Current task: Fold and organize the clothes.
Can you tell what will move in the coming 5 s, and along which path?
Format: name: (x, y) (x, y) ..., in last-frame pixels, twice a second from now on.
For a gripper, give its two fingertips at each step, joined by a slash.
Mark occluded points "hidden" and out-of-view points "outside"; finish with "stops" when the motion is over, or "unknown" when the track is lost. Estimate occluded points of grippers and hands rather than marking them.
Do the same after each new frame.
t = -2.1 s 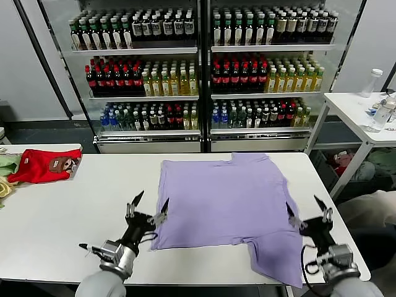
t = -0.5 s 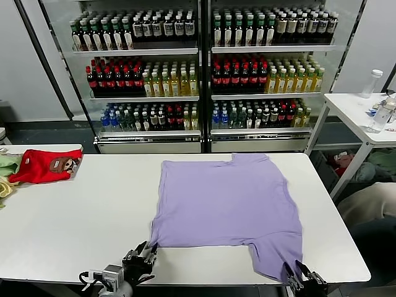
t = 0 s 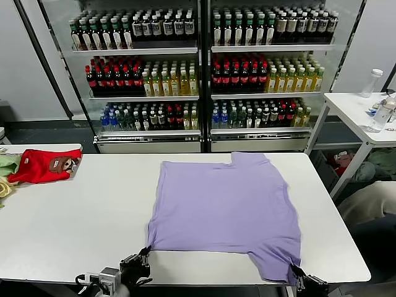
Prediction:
purple t-shirt: (228, 210) (222, 222) (220, 216) (218, 209) (217, 202) (217, 202) (218, 202) (216, 206) (214, 213) (212, 220) (212, 223)
left gripper: (148, 246)/(151, 247) (136, 260)/(139, 261) (140, 243)/(143, 243) (144, 225)/(147, 226) (148, 207)/(151, 208) (142, 214)/(152, 215) (135, 221)/(153, 222) (132, 229)/(149, 230) (131, 237)/(141, 237) (131, 244)/(133, 245) (117, 222)/(133, 225)
right gripper: (290, 264)/(293, 264) (290, 268)/(293, 267) (286, 248)/(289, 248) (283, 229)/(285, 229) (279, 209)/(282, 209) (276, 215)/(288, 215) (274, 222)/(295, 220) (275, 230)/(295, 228) (279, 239)/(290, 239) (283, 249)/(286, 249) (272, 223)/(290, 220)

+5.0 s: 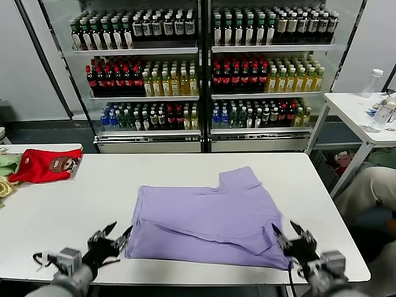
purple t-shirt: (212, 223) (212, 223) (212, 223) (212, 223) (211, 223) (210, 223) (208, 226) (208, 231) stops
left gripper: (117, 222)/(133, 225) (120, 194)/(142, 199) (125, 184)/(145, 188) (131, 182)/(146, 186) (138, 185)/(144, 186) (139, 187)/(141, 188) (136, 192)/(138, 193) (137, 200)/(139, 202) (135, 205)/(137, 206) (121, 208)/(132, 210) (121, 219)/(144, 218)
right gripper: (272, 223)/(290, 220) (253, 179)/(271, 179) (241, 163)/(252, 165) (236, 165)/(245, 163) (238, 166)/(243, 165) (247, 168)/(250, 168) (263, 177)/(265, 177) (269, 194)/(272, 194) (272, 205)/(275, 206) (269, 218)/(281, 217) (270, 222)/(297, 219)

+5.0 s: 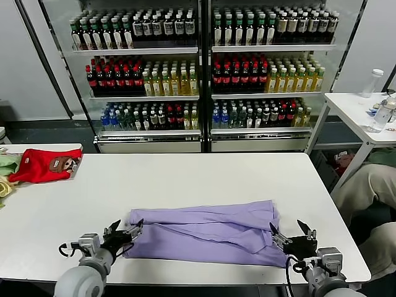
purple t-shirt: (208, 235) (208, 235) (205, 234) (178, 232) (131, 228) (154, 227) (160, 227) stops
left gripper: (121, 219)/(144, 218) (129, 223)/(147, 220) (134, 221)/(140, 220) (106, 214)/(110, 215) (70, 203)/(74, 204) (135, 201)/(138, 201) (169, 198)/(172, 199) (173, 189)/(184, 190) (161, 194)/(175, 194) (143, 209)/(153, 209) (129, 222)/(135, 222)
right gripper: (270, 222)/(297, 219) (269, 223)/(297, 221) (267, 224)/(295, 220) (267, 221)/(295, 217) (266, 217)/(294, 213) (270, 217)/(300, 213) (273, 216)/(303, 213) (272, 215)/(302, 211) (269, 214)/(300, 210) (266, 214)/(296, 210) (263, 214)/(293, 210)

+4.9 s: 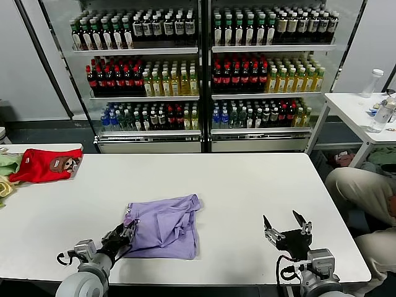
purple t-shirt: (160, 228) (160, 229) (95, 223) (118, 224) (141, 225) (164, 226) (165, 226) (167, 225) (170, 225) (194, 222) (213, 221)
left gripper: (129, 222)/(136, 221) (129, 224)/(132, 224) (67, 202)/(70, 203) (90, 192)/(100, 194) (113, 182)/(131, 185) (136, 172)/(161, 176) (96, 181)/(124, 186) (92, 185)/(121, 190) (89, 189)/(117, 194) (94, 189)/(123, 195) (106, 185)/(134, 192)
right gripper: (263, 215)/(293, 210) (263, 213)/(293, 209) (260, 213)/(289, 207) (258, 211)/(286, 206) (256, 210)/(284, 204) (254, 209)/(282, 203) (205, 209)/(228, 205) (204, 210)/(219, 207) (203, 211)/(209, 210) (226, 207)/(228, 207) (255, 202)/(265, 202)

